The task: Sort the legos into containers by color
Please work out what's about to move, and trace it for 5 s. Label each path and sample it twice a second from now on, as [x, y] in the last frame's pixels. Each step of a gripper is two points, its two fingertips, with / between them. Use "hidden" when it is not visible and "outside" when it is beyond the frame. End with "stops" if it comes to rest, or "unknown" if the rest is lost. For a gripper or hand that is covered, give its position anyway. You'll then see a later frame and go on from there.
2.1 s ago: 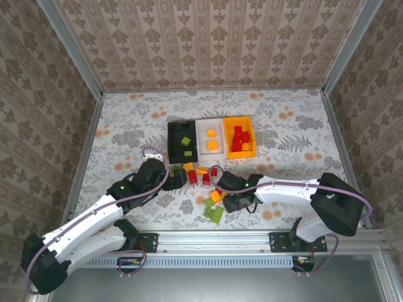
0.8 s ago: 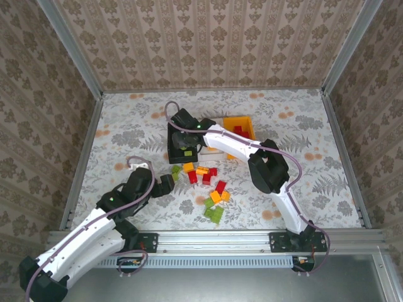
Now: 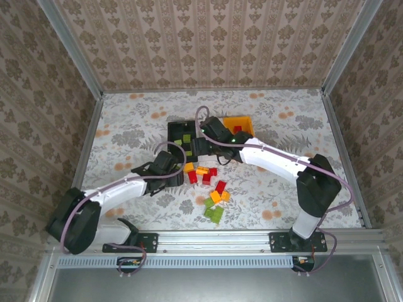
small green brick: [178, 143] [178, 143] [178, 143] hidden hidden [178, 151] stops
red brick: [207, 179] [207, 179] [207, 179] [207, 179] hidden hidden hidden hidden hidden hidden [232, 133]
robot's left gripper: [162, 177]/[179, 176] [169, 177]/[178, 177] [173, 162]/[181, 162] [176, 140]/[185, 140] [172, 135]/[193, 134] [163, 162]/[185, 161] [155, 174]/[176, 171] stops
robot's right gripper: [196, 146]/[211, 143] [202, 142]/[218, 141] [211, 145]/[227, 145] [217, 149]/[233, 149] [216, 153]/[232, 152] [205, 176]/[221, 175] [202, 176]/[215, 176] [202, 176]/[215, 176] [205, 177]/[212, 176] [223, 146]/[229, 147] [233, 126]/[239, 127]

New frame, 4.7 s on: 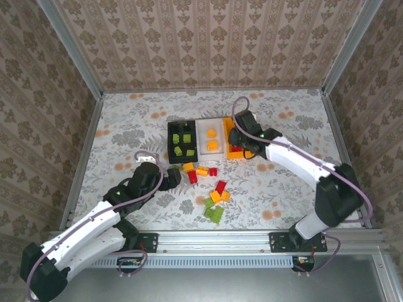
red brick: [193, 177] [193, 177] [193, 177] hidden hidden hidden hidden [237, 140] stops
robot's left gripper: [155, 175]/[176, 172] [156, 176]/[177, 173] [169, 176]/[187, 176] [183, 179]/[199, 181] [187, 176]/[195, 177] [195, 178]/[202, 179] [222, 145]/[229, 146] [232, 128]/[244, 130] [219, 131]/[239, 133] [177, 165]/[197, 166] [157, 181]/[178, 178]
robot's right gripper: [233, 136]/[240, 137] [229, 126]/[240, 128] [225, 129]/[240, 132] [231, 135]/[246, 138] [233, 134]/[248, 137] [237, 141]/[252, 144] [252, 147]/[267, 152] [256, 147]/[271, 152] [246, 153]/[262, 157] [218, 178]/[234, 175] [213, 176]/[227, 174]

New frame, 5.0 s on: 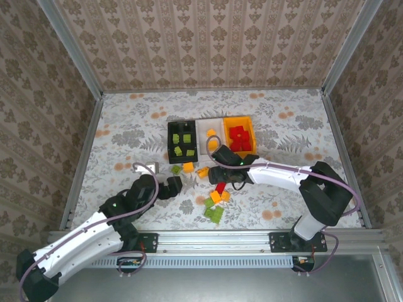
red brick: [220, 187] hidden hidden hidden hidden hidden [236, 138] [236, 138] [236, 138] hidden [236, 138]
robot's right gripper: [213, 177]/[227, 174] [219, 187]/[230, 185] [230, 178]/[236, 178] [234, 138]/[240, 138] [228, 132]/[244, 134] [226, 177]/[240, 174] [224, 200]/[238, 193] [227, 197]/[236, 193] [217, 168]/[223, 166] [209, 137]/[216, 136] [208, 142]/[224, 140]

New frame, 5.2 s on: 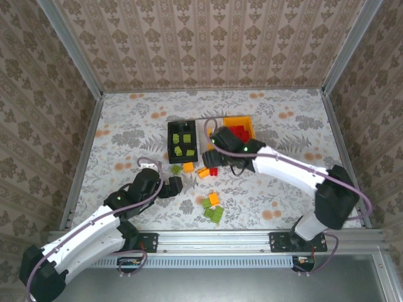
square orange brick: [213, 199] [213, 199] hidden hidden hidden [209, 188] stops
square green brick: [209, 213] hidden [209, 213] [207, 211] [204, 208] stops
robot's right gripper: [208, 158]/[226, 153] [213, 218]/[227, 203] [216, 224]/[229, 209] [216, 221]/[225, 210] [215, 212]/[224, 203] [218, 199]/[232, 188] [212, 194]/[229, 184] [224, 190]/[238, 185] [225, 186]/[239, 181] [225, 184]/[233, 181] [226, 182]/[233, 179]

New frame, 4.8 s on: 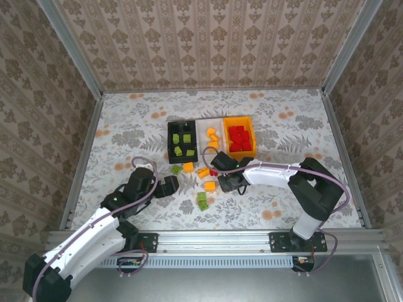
robot's left gripper: [155, 185]/[174, 181] [155, 185]/[174, 181] [153, 185]/[173, 181] [153, 187]/[174, 183] [171, 185]/[191, 186] [195, 197]/[209, 207] [198, 201]/[207, 209] [200, 204]/[205, 209] [192, 173]/[198, 176] [176, 140]/[184, 140] [177, 138]/[196, 140]
robot's right gripper: [226, 184]/[233, 181] [218, 166]/[225, 163] [187, 137]/[194, 134] [177, 138]/[187, 134] [189, 144]/[206, 139] [214, 149]/[233, 149] [219, 144]/[238, 144] [222, 142]/[241, 143] [224, 145]/[243, 146] stops

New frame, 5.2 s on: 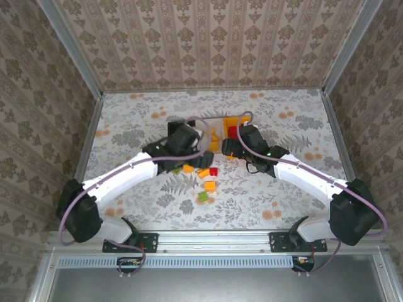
square green brick: [203, 196] hidden hidden hidden hidden hidden hidden hidden hidden [183, 143] [183, 143]
robot's left gripper: [187, 151]/[208, 157] [197, 189]/[214, 203] [199, 191]/[211, 201] [201, 195]/[207, 200] [190, 170]/[197, 173] [177, 142]/[183, 143] [172, 136]/[192, 135] [158, 159]/[181, 157] [147, 181]/[168, 176] [147, 187]/[168, 181] [150, 187]/[171, 183]
robot's right gripper: [227, 144]/[246, 146] [227, 145]/[246, 148] [228, 145]/[247, 147] [230, 145]/[248, 147] [230, 145]/[249, 147] [230, 145]/[249, 148] [223, 160]/[242, 161] [204, 187]/[222, 182] [207, 187]/[217, 183] [210, 176]/[219, 174] [207, 139]/[215, 138]

